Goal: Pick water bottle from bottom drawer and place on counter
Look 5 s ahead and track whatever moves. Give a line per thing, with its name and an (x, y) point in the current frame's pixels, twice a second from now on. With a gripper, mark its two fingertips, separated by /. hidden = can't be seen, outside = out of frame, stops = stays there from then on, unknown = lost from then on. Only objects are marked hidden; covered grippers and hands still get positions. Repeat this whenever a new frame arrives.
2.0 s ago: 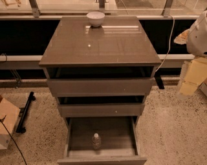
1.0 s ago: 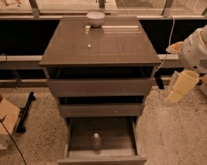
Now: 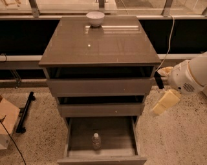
robot gripper: (152, 114)/(158, 72) (147, 118)/(154, 77) (137, 125)/(146, 85) (128, 130)/(138, 95) (123, 135)/(133, 104) (121, 136)/(131, 108) (119, 138)/(130, 111) (111, 142)/(122, 115) (102, 146)/(114, 120) (95, 148)/(108, 124) (91, 148)/(105, 127)

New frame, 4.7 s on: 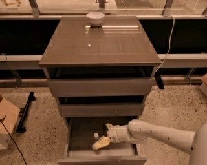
clear plastic water bottle: (96, 141) (96, 141) (96, 141) (96, 141) (93, 142) (89, 142) (88, 141) (89, 140) (91, 138) (99, 132) (107, 126)
robot gripper: (93, 148)/(106, 125) (90, 148)/(104, 128) (88, 148)/(102, 131) (87, 148)/(101, 133) (86, 146)/(95, 135) (84, 143)/(90, 137) (84, 142)/(89, 136) (86, 140)/(90, 136) (87, 138)/(92, 133) (96, 132)/(100, 126) (105, 125)/(108, 119)

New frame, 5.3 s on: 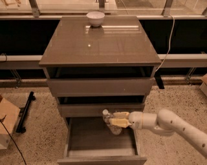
clear plastic water bottle: (112, 122) (123, 108) (133, 93) (138, 79) (144, 66) (140, 58) (136, 47) (130, 39) (122, 38) (116, 41) (112, 43)
robot gripper: (110, 121)/(114, 115) (122, 106)/(125, 99) (133, 92)/(135, 83) (139, 79)/(140, 68) (144, 65)/(145, 54) (139, 58)/(141, 47) (135, 48)/(136, 37) (128, 41)/(130, 29) (120, 42)/(122, 29) (114, 45)/(115, 33) (110, 47)/(110, 35)

